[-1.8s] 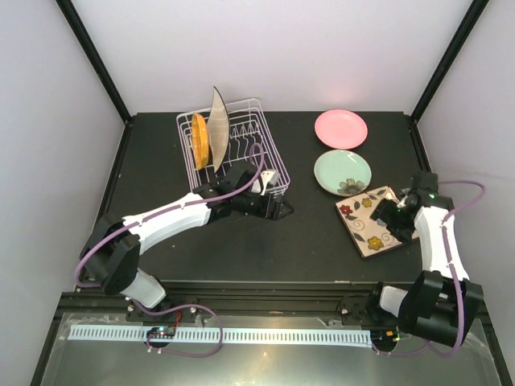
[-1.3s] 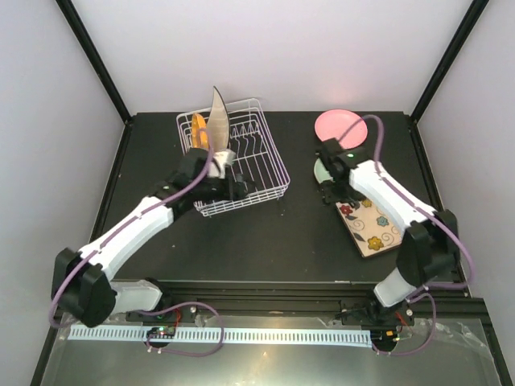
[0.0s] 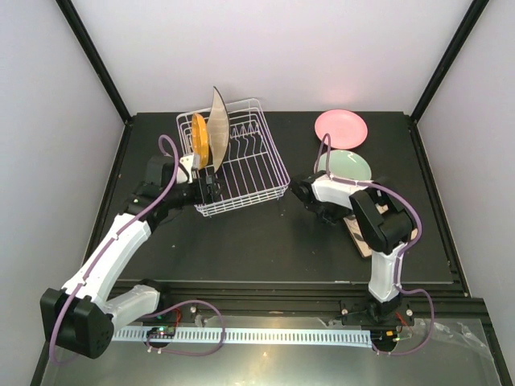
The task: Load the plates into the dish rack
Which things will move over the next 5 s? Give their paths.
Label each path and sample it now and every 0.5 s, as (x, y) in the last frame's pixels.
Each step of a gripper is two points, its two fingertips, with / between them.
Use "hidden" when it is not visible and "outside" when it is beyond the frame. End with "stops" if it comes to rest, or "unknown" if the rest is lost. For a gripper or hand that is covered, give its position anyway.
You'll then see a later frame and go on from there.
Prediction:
square floral plate: (377, 220) (378, 220) (382, 219) (381, 222) (362, 230) (342, 235) (335, 237) stops
robot's left gripper: (205, 188)/(225, 185) (204, 188)/(225, 185) (202, 187)/(223, 184) (201, 188)/(221, 185) (202, 188)/(222, 185) (202, 189)/(222, 186) (202, 192)/(222, 189) (217, 210)/(235, 210) (262, 239)/(281, 233) (278, 236)/(293, 225) (291, 237)/(304, 226)
robot's right gripper: (337, 217)/(354, 211) (337, 213)/(348, 209) (340, 212)/(345, 211) (346, 214)/(347, 213) (324, 227)/(325, 227) (301, 231)/(304, 229) (281, 229)/(292, 224) (302, 200)/(321, 202) (330, 189)/(347, 195) (356, 216)/(368, 227) (362, 215)/(374, 228)

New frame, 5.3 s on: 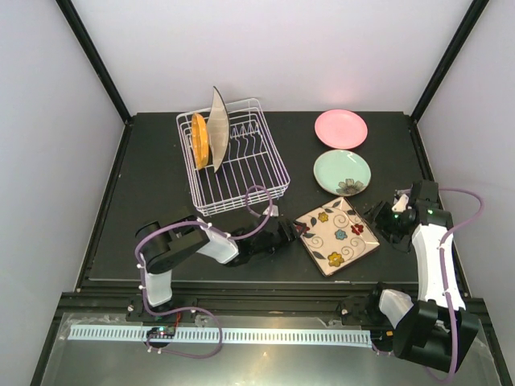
square floral plate: (336, 235) (336, 235) (336, 235) (338, 235) (338, 234) (331, 238) (325, 243) (322, 244) (316, 236) (310, 226) (305, 215)
robot's left gripper: (293, 237)/(305, 226) (298, 234)/(309, 224) (298, 229)/(309, 220) (301, 225)/(307, 220) (303, 222)/(304, 221) (293, 227)/(294, 226) (294, 228)/(294, 227) (287, 230)/(288, 229) (285, 226)/(286, 225) (273, 216)/(274, 215) (267, 204)/(267, 203)
robot's right gripper: (362, 215)/(374, 227) (361, 216)/(373, 229) (361, 216)/(373, 228) (361, 216)/(373, 228) (359, 221)/(371, 233) (357, 218)/(369, 230) (357, 211)/(368, 223) (359, 210)/(370, 222) (359, 210)/(371, 222) (355, 202)/(365, 213) (350, 206)/(358, 217)

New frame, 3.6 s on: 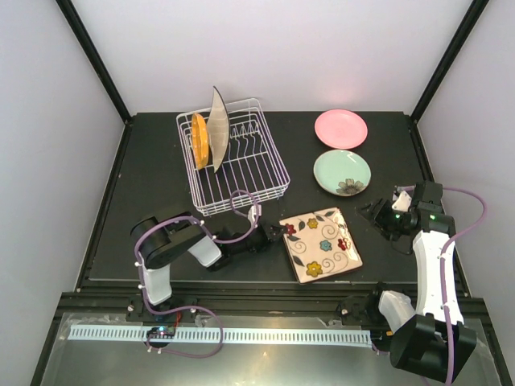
square floral plate: (321, 244) (315, 234) (309, 223) (305, 214) (304, 213) (304, 213) (303, 212) (302, 209) (301, 200) (303, 182) (289, 164)
robot's left gripper: (287, 230)/(287, 229) (283, 225)/(284, 224) (270, 213)/(271, 212) (266, 203)/(266, 202) (265, 200)/(265, 199) (266, 202)/(266, 201) (266, 200)/(267, 199) (265, 200)/(266, 199) (264, 191)/(267, 183) (247, 183)/(253, 167) (206, 189)/(216, 172)
robot's right gripper: (359, 210)/(371, 222) (358, 209)/(370, 221) (354, 199)/(363, 210) (349, 209)/(357, 220) (342, 216)/(348, 226) (339, 216)/(343, 224) (337, 221)/(339, 226) (336, 220)/(336, 222) (337, 204)/(337, 205) (340, 186)/(340, 187) (323, 167)/(324, 168)

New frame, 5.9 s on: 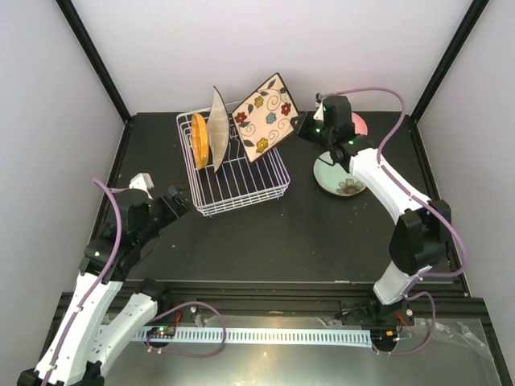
square floral plate: (264, 117) (251, 105) (245, 106) (240, 114) (237, 119) (235, 123) (233, 126) (233, 127) (233, 128) (236, 130) (238, 130)
robot's left gripper: (166, 205)/(189, 189) (163, 203)/(188, 187) (159, 204)/(184, 187) (157, 204)/(182, 188) (154, 205)/(180, 188) (153, 207)/(178, 192) (152, 211)/(178, 195) (152, 211)/(178, 195) (152, 211)/(178, 195) (155, 214)/(181, 199) (166, 209)/(191, 195)
robot's right gripper: (292, 120)/(294, 121) (273, 107)/(275, 107) (262, 107)/(264, 107) (256, 114)/(258, 114) (249, 123)/(251, 123) (245, 131)/(246, 131) (241, 127)/(242, 127) (242, 128)/(244, 129) (235, 129)/(244, 129) (242, 127)/(255, 128) (270, 120)/(283, 123)

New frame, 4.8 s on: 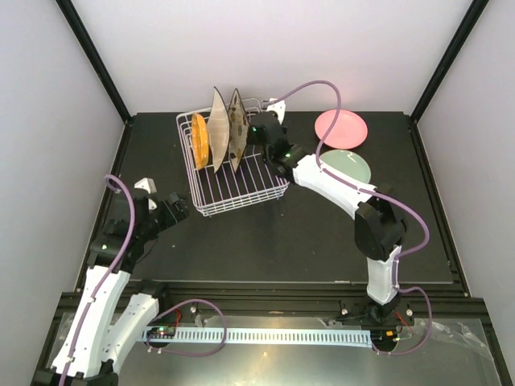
white wire dish rack: (232, 158) (232, 158) (232, 158) (231, 158) (229, 159) (224, 161) stops
robot's left gripper: (162, 213)/(187, 198) (177, 202)/(192, 195) (172, 190)/(174, 189) (183, 173)/(185, 173) (185, 169)/(186, 168) (179, 147)/(180, 146) (175, 151)/(176, 150) (164, 164)/(180, 155) (164, 176)/(181, 168) (162, 172)/(180, 165) (160, 170)/(179, 163)
robot's right gripper: (256, 119)/(269, 121) (306, 138)/(306, 138) (298, 162)/(298, 162) (287, 164)/(287, 164) (281, 171)/(281, 171) (269, 185)/(269, 185) (273, 186)/(273, 186) (341, 126)/(348, 130) (357, 141)/(364, 147) stops

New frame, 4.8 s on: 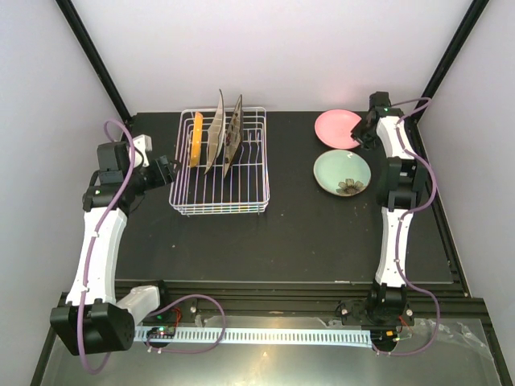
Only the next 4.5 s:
round pink plate: (341, 129) (341, 129) (341, 129) (338, 129) (336, 121) (287, 144) (257, 164) (247, 167) (245, 166) (228, 172)
robot's left gripper: (161, 170)/(180, 164) (159, 169)/(178, 163) (157, 171)/(176, 164) (156, 173)/(175, 166) (158, 176)/(179, 171) (182, 167)/(202, 164) (200, 175)/(217, 172) (189, 177)/(209, 174) (185, 171)/(204, 167) (206, 182)/(218, 177)
robot's right gripper: (356, 140)/(363, 146) (355, 139)/(362, 146) (355, 142)/(361, 147) (357, 145)/(357, 145) (360, 139)/(360, 140) (323, 138)/(323, 138) (287, 173)/(287, 173) (280, 166)/(280, 166) (281, 166)/(281, 166) (261, 169)/(261, 169)

